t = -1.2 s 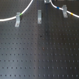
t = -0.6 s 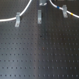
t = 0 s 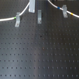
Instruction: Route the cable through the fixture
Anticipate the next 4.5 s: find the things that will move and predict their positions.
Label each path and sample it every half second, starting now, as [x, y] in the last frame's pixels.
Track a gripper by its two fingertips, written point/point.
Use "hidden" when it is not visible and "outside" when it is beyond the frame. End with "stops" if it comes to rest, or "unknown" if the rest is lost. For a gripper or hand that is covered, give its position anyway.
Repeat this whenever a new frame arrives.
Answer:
white cable with colored bands: [38, 9] [38, 10] [38, 10] [38, 10] [38, 11] [38, 12] [38, 12] [39, 13] [39, 14] [39, 14]
robot gripper: outside outside [32, 1]/[37, 1] [32, 3]/[37, 3] [32, 7]/[37, 7] [32, 9]/[36, 9] [32, 10]/[36, 10] [32, 12]/[37, 12] [35, 12]/[39, 12] [35, 13]/[39, 13]

